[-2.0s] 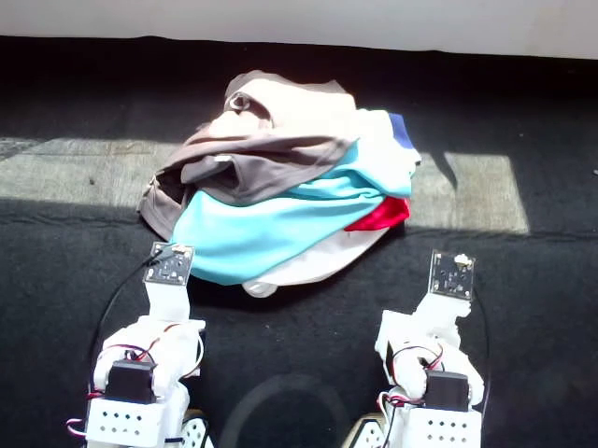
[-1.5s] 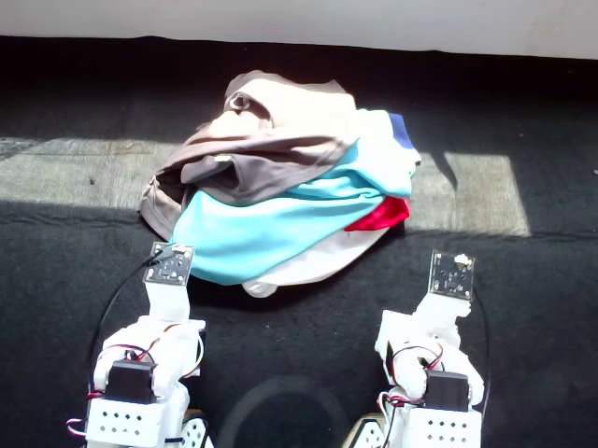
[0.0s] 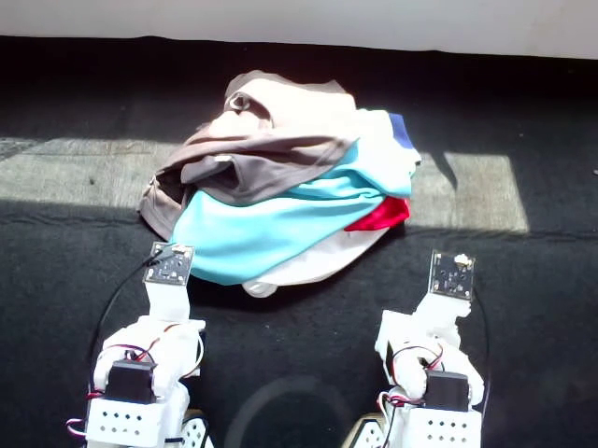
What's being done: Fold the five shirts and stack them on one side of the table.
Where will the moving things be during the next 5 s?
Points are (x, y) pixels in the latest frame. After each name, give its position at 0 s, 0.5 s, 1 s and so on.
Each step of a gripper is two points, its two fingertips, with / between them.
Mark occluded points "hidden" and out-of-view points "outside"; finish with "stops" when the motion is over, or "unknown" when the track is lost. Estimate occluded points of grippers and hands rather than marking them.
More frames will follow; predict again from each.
gray shirt: (249, 147) (249, 147) (249, 147) (249, 147) (249, 147) (249, 147) (249, 147) (249, 147) (250, 149) (224, 134) (132, 160)
turquoise shirt: (290, 203) (290, 203) (290, 203) (290, 203) (290, 203) (290, 203) (290, 203) (290, 203) (290, 203) (231, 201) (108, 210)
red shirt: (320, 175) (320, 175) (320, 175) (320, 175) (320, 175) (320, 175) (320, 175) (320, 175) (320, 175) (311, 171) (307, 169)
white shirt: (303, 237) (303, 237) (303, 237) (303, 237) (303, 237) (303, 237) (303, 237) (303, 237) (303, 237) (288, 236) (283, 236)
left gripper: (189, 343)/(178, 343) (189, 343)/(178, 343) (189, 343)/(178, 343) (191, 327)/(173, 327) (192, 311)/(168, 310) (194, 295)/(163, 293) (197, 222)/(139, 220) (245, 195)/(187, 189) (309, 190)/(249, 183) (192, 176)/(167, 174) outside

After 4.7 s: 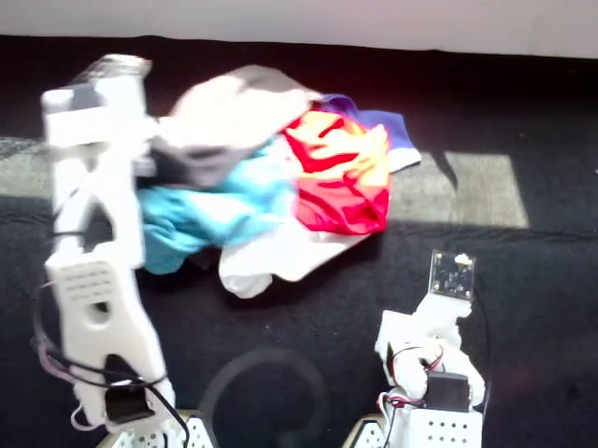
gray shirt: (215, 129) (91, 176) (58, 189) (58, 190) (58, 190) (58, 190) (55, 190) (46, 190) (40, 190) stops
turquoise shirt: (211, 201) (56, 215) (16, 222) (19, 226) (19, 227) (19, 229) (19, 231) (19, 235) (20, 240) stops
red shirt: (308, 170) (307, 169) (306, 169) (306, 169) (306, 170) (306, 171) (262, 173) (130, 175) (40, 182) (37, 191) (37, 192)
left gripper: (152, 172)/(139, 171) outside outside outside outside outside (337, 225)/(274, 208) outside outside outside outside
right gripper: (404, 347)/(415, 349) (404, 347)/(415, 349) (404, 344)/(416, 346) (405, 339)/(417, 341) (443, 314)/(474, 324) (483, 288)/(536, 306) (510, 269)/(577, 293) (512, 265)/(577, 290) (512, 240)/(574, 264) (482, 194)/(542, 207) (410, 187)/(466, 185)

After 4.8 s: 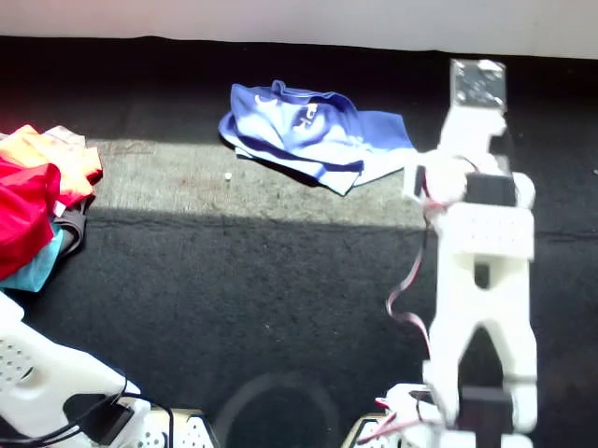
blue shirt with white print: (316, 136) (316, 136) (316, 136) (316, 136) (320, 133) (348, 128) (415, 145) (435, 181) (418, 208) stops
left gripper: outside (16, 174)/(0, 200) (31, 190)/(0, 214) (73, 210)/(9, 224) (106, 217)/(38, 223) (134, 216)/(65, 218) (167, 224)/(97, 218) (187, 221)/(117, 213) (149, 225)/(80, 224) (113, 231)/(46, 236) (92, 235)/(27, 243)
right gripper: (429, 190)/(488, 192) (372, 180)/(423, 171) (352, 169)/(378, 162) (356, 162)/(367, 159) (377, 146)/(388, 144) (431, 123)/(443, 124) (520, 140)/(531, 143) (558, 190)/(571, 194) (450, 153)/(500, 158) (350, 171)/(394, 162) (309, 170)/(348, 155)

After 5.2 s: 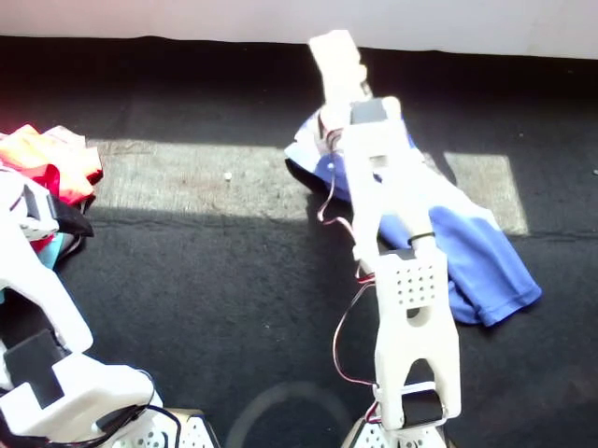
blue shirt with white print: (420, 211) (420, 211) (421, 209) (425, 205) (409, 172) (394, 176) (379, 181) (375, 186) (398, 195) (412, 202) (412, 200)
left gripper: (93, 235)/(27, 243) (100, 234)/(34, 241) (101, 233)/(35, 241) (103, 234)/(36, 241) (127, 244)/(58, 247) (148, 236)/(80, 235) (170, 228)/(102, 223) (201, 220)/(136, 213) (241, 211)/(185, 204) (238, 202)/(181, 197) (228, 207)/(172, 203)
right gripper: (332, 156)/(367, 144) (295, 178)/(334, 163) (310, 170)/(323, 165) (343, 144)/(354, 141) (366, 96)/(377, 94) (407, 104)/(418, 104) (448, 112)/(459, 114) (495, 129)/(507, 132) (519, 156)/(540, 159) (435, 154)/(473, 152) (393, 158)/(426, 149)

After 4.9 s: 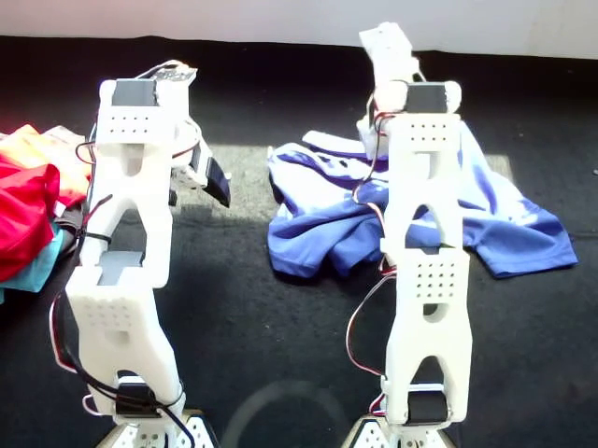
blue shirt with white print: (412, 202) (413, 197) (414, 192) (415, 188) (414, 221) (419, 235) (420, 239) (420, 240) (419, 240) (418, 241) (401, 250)
left gripper: (228, 207)/(172, 203) (229, 207)/(173, 203) (230, 207)/(173, 203) (231, 207)/(174, 203) (284, 199)/(229, 189) (351, 186)/(298, 179) (326, 189)/(308, 186) (312, 192)/(302, 190) (306, 194)/(297, 192) (301, 196)/(292, 194) (272, 217)/(252, 216)
right gripper: (382, 161)/(418, 150) (421, 151)/(449, 145) (461, 142)/(480, 140) (500, 133)/(511, 135) (514, 276)/(525, 280) (495, 331)/(506, 334) (483, 347)/(494, 350) (478, 345)/(490, 348) (476, 341)/(487, 344) (473, 338)/(485, 340) (460, 329)/(479, 330)

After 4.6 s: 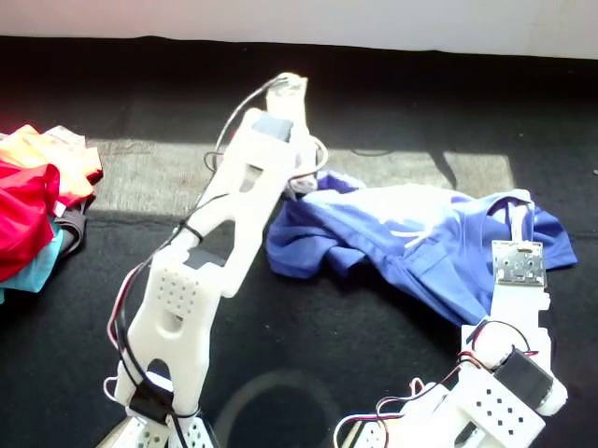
blue shirt with white print: (418, 241) (397, 252) (376, 263) (355, 273) (356, 273) (357, 273) (352, 267) (363, 254) stops
left gripper: (300, 196)/(291, 194) (265, 222)/(242, 222) (230, 249)/(194, 249) (195, 275)/(146, 276) (191, 277)/(156, 277) (178, 267)/(168, 267) (195, 260)/(156, 257) (216, 279)/(174, 273) (217, 308)/(181, 296) (216, 319)/(193, 310) (207, 312)/(197, 309)
right gripper: (473, 337)/(484, 340) (457, 327)/(477, 328) (441, 318)/(470, 316) (425, 308)/(463, 304) (411, 316)/(440, 310) (416, 317)/(428, 314) (448, 287)/(460, 286) (472, 218)/(500, 222) (474, 204)/(506, 208) (467, 242)/(485, 245) (448, 282)/(468, 284)

